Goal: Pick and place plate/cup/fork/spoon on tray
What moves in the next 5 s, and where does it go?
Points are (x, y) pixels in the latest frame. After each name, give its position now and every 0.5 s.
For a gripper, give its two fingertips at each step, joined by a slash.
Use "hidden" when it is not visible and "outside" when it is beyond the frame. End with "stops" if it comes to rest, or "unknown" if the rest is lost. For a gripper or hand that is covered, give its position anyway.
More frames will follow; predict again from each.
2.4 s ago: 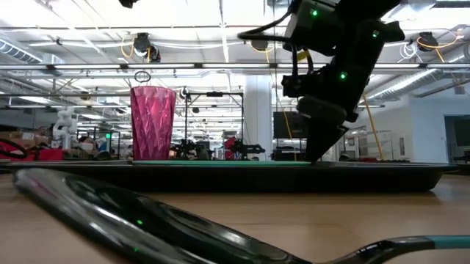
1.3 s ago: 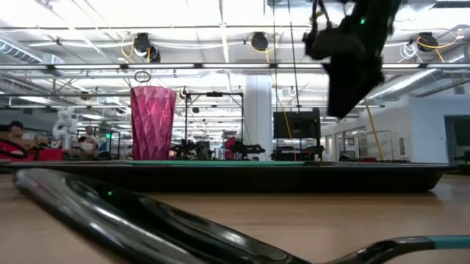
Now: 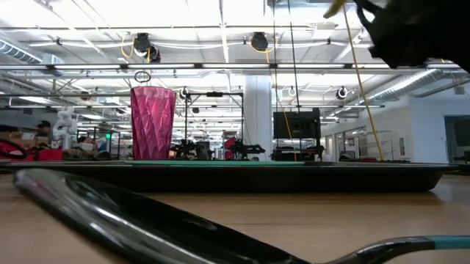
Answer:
fork with peach handle: hidden hidden hidden hidden hidden (414, 119) (369, 140) (353, 155) (350, 163) (350, 166) (350, 167)
robot's right gripper: outside outside outside outside outside (366, 93)/(366, 93) (352, 115)/(352, 115) (327, 144)/(327, 144) (315, 154)/(323, 155) (321, 149)/(332, 148) (330, 166)/(339, 164)

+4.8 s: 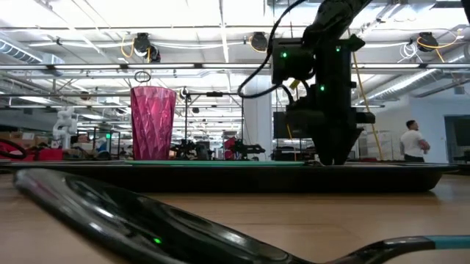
fork with peach handle: (350, 167) (350, 167) (350, 167) hidden hidden hidden hidden hidden hidden (358, 149) (357, 146)
robot's right gripper: (330, 164)/(340, 161) (333, 163)/(343, 160) (323, 163)/(333, 161) (360, 157)/(370, 155) (366, 149)/(372, 146) (285, 114)/(288, 115) (311, 142)/(317, 141) (319, 159)/(326, 157) (322, 173)/(329, 172) (325, 162)/(325, 162) (341, 145)/(342, 145)

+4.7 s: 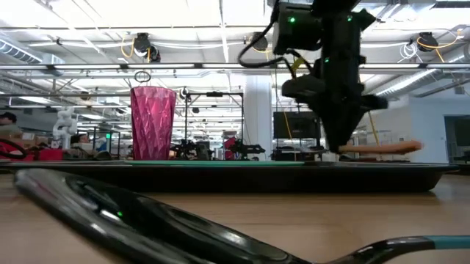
fork with peach handle: (358, 149) (355, 150) (350, 161) (347, 168) stops
robot's right gripper: (335, 149)/(336, 149) (339, 145)/(340, 145) (343, 162)/(344, 162) (341, 171)/(344, 172) (336, 170)/(349, 171) (326, 131)/(338, 135) (278, 53)/(284, 68) (243, 20)/(243, 34) (228, 14)/(226, 27) (330, 87)/(312, 98) (455, 102)/(402, 118)

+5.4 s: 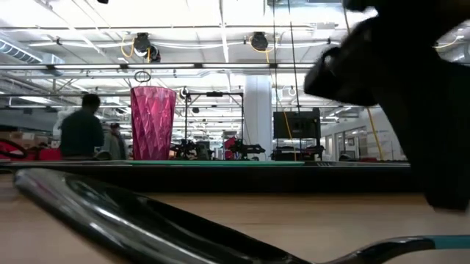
spoon with teal handle: (242, 231) (275, 226) (301, 202) (302, 104) (304, 35) (309, 83) (314, 130) (322, 154) (332, 161) (331, 164) hidden
robot's right gripper: outside/(444, 180) outside/(430, 242) (436, 238)/(431, 236) (336, 23)/(335, 23) (296, 40)/(296, 40) (310, 79)/(310, 79) (303, 135)/(303, 135) (318, 152)/(318, 152) (325, 158)/(325, 158) (320, 163)/(320, 163) (320, 171)/(322, 171)

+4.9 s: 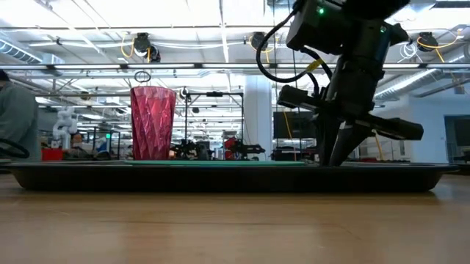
fork with peach handle: (347, 168) (339, 168) stops
black tray: (229, 177) (218, 177) stops
robot's right gripper: (324, 168)/(325, 168) (315, 173)/(317, 174) (312, 171)/(314, 172) (310, 170)/(312, 171) (308, 169)/(310, 170) (306, 168)/(311, 170) (299, 156)/(311, 163) (297, 112)/(307, 119) (303, 117)/(311, 121) (305, 123)/(311, 124) (280, 113)/(283, 113)

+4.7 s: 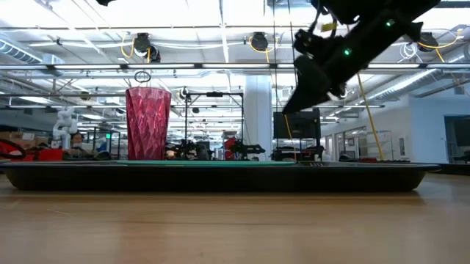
robot's left gripper: outside outside (158, 9)/(161, 3) (161, 15)/(165, 10) (161, 16)/(165, 10) (161, 16)/(165, 11) (161, 16)/(165, 11) (161, 19)/(164, 14) (160, 18)/(163, 13) (164, 3)/outside (168, 3)/outside
robot's right gripper: (288, 111)/(292, 111) (275, 110)/(277, 109) (274, 129)/(276, 128) (266, 148)/(267, 147) (261, 160)/(262, 158) (259, 160)/(261, 158) (256, 157)/(257, 156) (257, 126)/(258, 126) (293, 127)/(293, 127) (285, 82)/(285, 84) (291, 67)/(292, 71)

